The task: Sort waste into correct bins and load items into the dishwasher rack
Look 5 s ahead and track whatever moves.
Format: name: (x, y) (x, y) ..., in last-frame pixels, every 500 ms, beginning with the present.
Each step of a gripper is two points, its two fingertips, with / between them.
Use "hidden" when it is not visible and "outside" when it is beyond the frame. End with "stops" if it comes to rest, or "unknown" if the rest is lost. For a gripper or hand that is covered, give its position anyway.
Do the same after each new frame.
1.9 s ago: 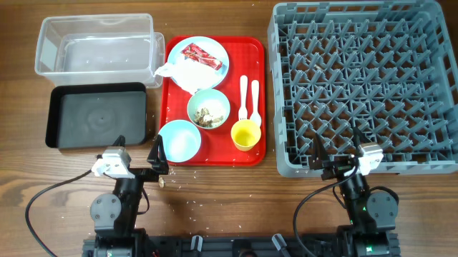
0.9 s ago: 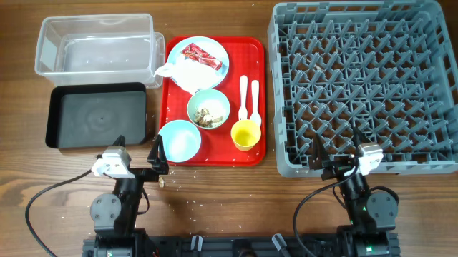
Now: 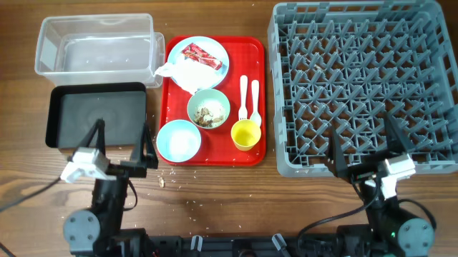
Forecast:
red wrapper: (202, 56) (202, 56) (202, 56) (203, 57) (203, 64) (177, 39) (144, 40) (134, 53) stops
crumpled white napkin: (187, 75) (187, 75) (189, 76) (194, 77) (198, 73) (172, 45) (123, 47) (103, 60) stops
robot's left gripper: (102, 119)/(144, 123) (120, 57)/(158, 50) (180, 77)/(212, 73) (178, 77)/(207, 63) (187, 71)/(207, 61) (191, 47)/(191, 47) (99, 52)/(119, 35) (172, 86)/(200, 80) (216, 109)/(230, 110) (227, 117)/(230, 117) (229, 113)/(231, 114)
robot's right gripper: (333, 127)/(383, 113) (315, 80)/(356, 65) (306, 92)/(343, 82) (306, 92)/(342, 83) stops

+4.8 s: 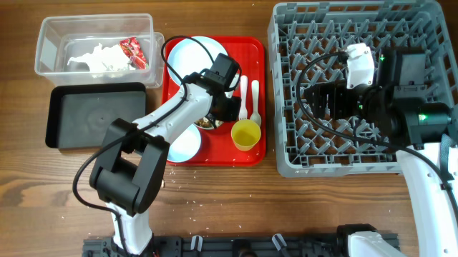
green bowl: (208, 109) (208, 108) (169, 108) (122, 109) (103, 97) (138, 91) (201, 104) (210, 104) stops
yellow cup: (245, 135) (245, 135) (245, 135) (245, 135) (245, 135) (245, 135) (245, 135) (245, 135) (248, 136) (249, 106) (247, 89)
rice and food scraps: (209, 115) (208, 114) (167, 116) (115, 118) (101, 119) (96, 118) stops
robot's left gripper: (227, 114)/(232, 115) (228, 112)/(228, 112) (194, 97)/(194, 97) (124, 94)/(124, 94) (81, 81)/(81, 81) (97, 79)/(97, 79) (218, 102)/(218, 102) (224, 97)/(241, 100) (236, 132)/(240, 133) (229, 94)/(229, 94) (242, 96)/(242, 96)
robot's right gripper: (306, 93)/(342, 85) (306, 93)/(342, 85) (306, 93)/(342, 85) (306, 92)/(342, 85) (306, 90)/(342, 82) (306, 89)/(342, 82) (306, 88)/(343, 80) (306, 89)/(343, 81) (306, 89)/(342, 82) (276, 91)/(295, 77) (241, 101)/(247, 89)

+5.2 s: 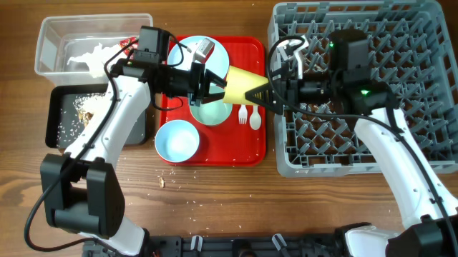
green bowl: (210, 106) (210, 106) (210, 106) (210, 106) (210, 106) (250, 73) (313, 23) (310, 30) (295, 43) stops
light blue bowl: (177, 141) (177, 141) (177, 141) (177, 141) (177, 141) (177, 141) (177, 141) (177, 141) (177, 141) (182, 138) (205, 126)
yellow cup: (245, 86) (277, 107) (317, 133) (306, 148) (300, 151) stops
robot's left gripper: (237, 92)/(237, 92) (234, 92)/(236, 87) (188, 95)/(203, 91) (185, 96)/(201, 92) (151, 95)/(169, 86) (138, 99)/(167, 86) stops
robot's right gripper: (246, 96)/(254, 84) (261, 84)/(268, 78) (317, 127)/(339, 132) (298, 131)/(329, 135) (223, 97)/(241, 97) (242, 107)/(242, 107) (341, 5)/(342, 5) (313, 23)/(319, 20) (266, 39)/(299, 25) (191, 133)/(210, 132) (237, 103)/(237, 103)

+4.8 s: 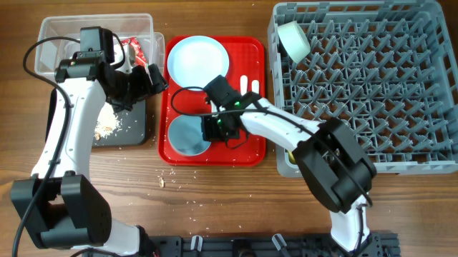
light blue plate: (198, 64) (198, 64) (198, 64) (198, 64) (200, 64) (201, 65) (259, 50) (332, 32) (348, 35) (337, 46) (337, 47)
light blue bowl: (190, 134) (229, 117) (269, 104) (300, 93) stops
robot's right gripper: (206, 137)/(206, 137) (362, 78)/(362, 79) (332, 65)/(332, 64) (281, 76)/(297, 59) (219, 45)/(241, 48) (223, 77)/(230, 79) (250, 55)/(250, 55) (382, 23)/(382, 23) (364, 27)/(364, 27) (323, 42)/(354, 34) (228, 72)/(248, 74)

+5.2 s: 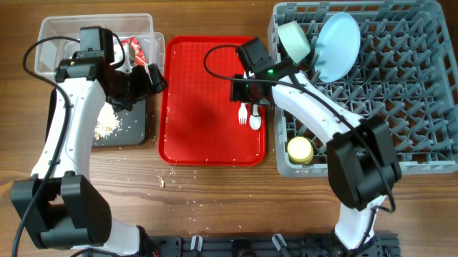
white plastic fork: (243, 100) (243, 101) (243, 103) (250, 89) (329, 120) hidden hidden (341, 120) stops
white plastic spoon: (255, 105) (255, 105) (255, 105) (255, 105) (255, 105) (255, 105) (255, 105) (255, 105) (252, 104) (263, 94) (304, 98)
robot's right gripper: (232, 92)/(247, 94) (239, 99)/(251, 101) (242, 103)/(244, 103) (251, 90)/(252, 90) (342, 121)/(344, 121) (318, 86)/(333, 88) (240, 105)/(255, 105) (243, 106)/(258, 107) (247, 104)/(254, 104) (246, 102)/(248, 102) (352, 91)/(354, 91)

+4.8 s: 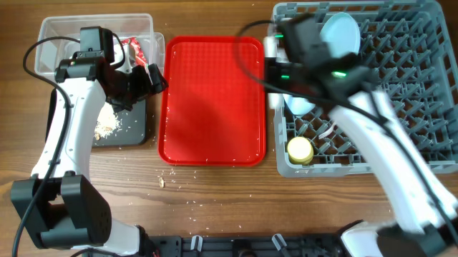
white plastic spoon: (276, 84) (348, 119) (339, 124) stops
robot's left gripper: (137, 99)/(167, 85) (137, 99)/(167, 85) (137, 99)/(167, 85) (137, 99)/(167, 85) (137, 99)/(167, 85) (137, 99)/(167, 85) (137, 99)/(167, 85) (137, 99)/(167, 85) (129, 58)/(164, 52) (134, 122)/(169, 127) (130, 135)/(165, 138)
robot's right gripper: (277, 74)/(279, 74) (345, 113)/(349, 115) (328, 104)/(339, 106) (328, 98)/(369, 103) (329, 93)/(372, 89) (317, 132)/(354, 125) (313, 135)/(349, 128) stops

